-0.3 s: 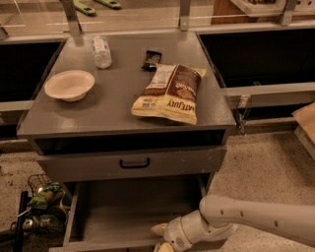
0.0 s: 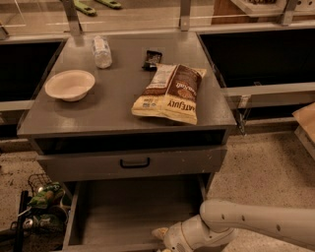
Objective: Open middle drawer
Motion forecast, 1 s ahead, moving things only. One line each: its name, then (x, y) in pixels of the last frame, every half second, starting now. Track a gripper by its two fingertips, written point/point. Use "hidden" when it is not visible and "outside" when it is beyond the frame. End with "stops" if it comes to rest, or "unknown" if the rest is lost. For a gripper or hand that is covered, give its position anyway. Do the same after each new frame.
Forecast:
gray drawer: (137, 217) (137, 220) (137, 223)
robot gripper: (153, 232)/(157, 250) (153, 238)/(159, 250) (155, 242)/(161, 250)

